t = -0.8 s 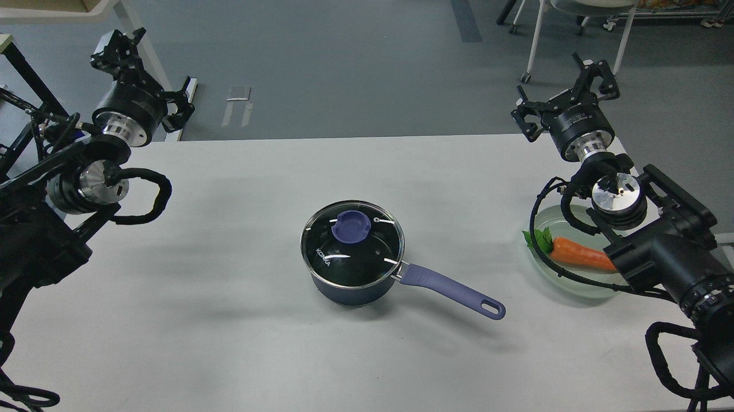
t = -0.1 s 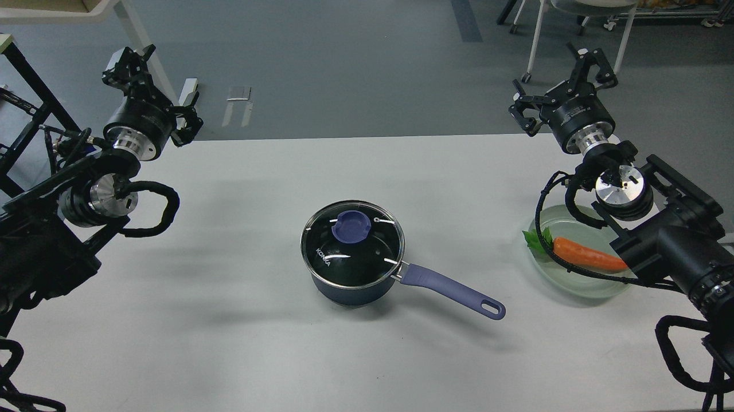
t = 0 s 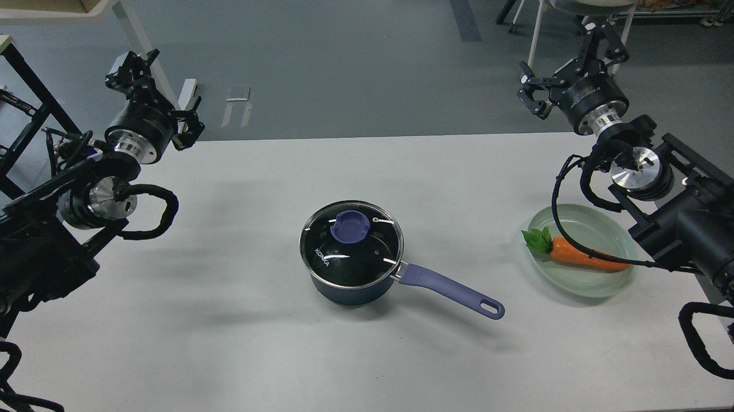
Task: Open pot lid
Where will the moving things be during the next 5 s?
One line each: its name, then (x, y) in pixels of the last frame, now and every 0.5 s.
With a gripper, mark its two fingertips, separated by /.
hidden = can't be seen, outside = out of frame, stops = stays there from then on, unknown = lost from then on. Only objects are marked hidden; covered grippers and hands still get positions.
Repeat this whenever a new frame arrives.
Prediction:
glass pot lid with blue knob: (352, 244) (352, 244) (352, 244) (352, 244) (352, 244) (352, 244) (351, 242) (350, 241) (348, 241) (339, 235) (252, 232)
robot's left gripper: (152, 51)/(192, 93) (158, 64)/(192, 108) (173, 56)/(204, 101) (187, 53)/(216, 99) (185, 50)/(215, 96) (206, 43)/(231, 90) (340, 84)/(321, 104) (380, 237)/(356, 197) (367, 238)/(348, 205) (363, 228)/(353, 210) (274, 187)/(262, 171)
robot's right gripper: (578, 17)/(529, 57) outside/(520, 45) (450, 193)/(482, 167) (457, 307)/(476, 272) (448, 303)/(460, 278) (449, 297)/(454, 285) (449, 291)/(454, 281) (448, 292)/(453, 282) (442, 292)/(447, 282) stops

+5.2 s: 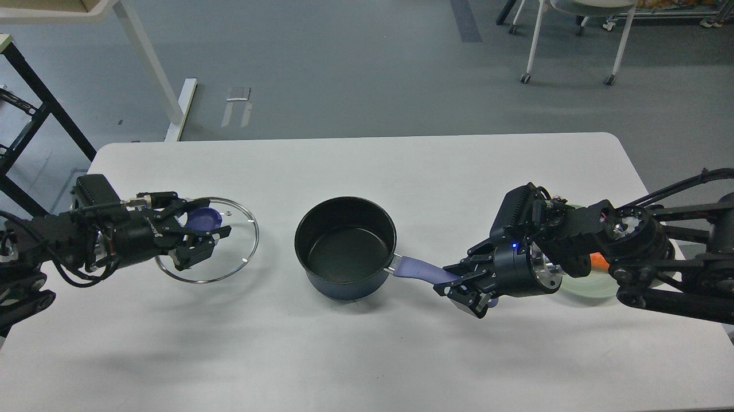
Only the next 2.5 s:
glass pot lid with blue knob: (206, 239) (176, 259) (181, 263) stops
robot's left gripper: (232, 218)/(220, 203) (193, 241)/(179, 227) (197, 241)/(164, 216) (166, 102)/(132, 110) (136, 6)/(140, 51) (146, 26)/(178, 70)
robot's right gripper: (441, 288)/(447, 278) (440, 289)/(446, 279) (439, 297)/(451, 273) (416, 245)/(445, 214) outside outside/(552, 44)

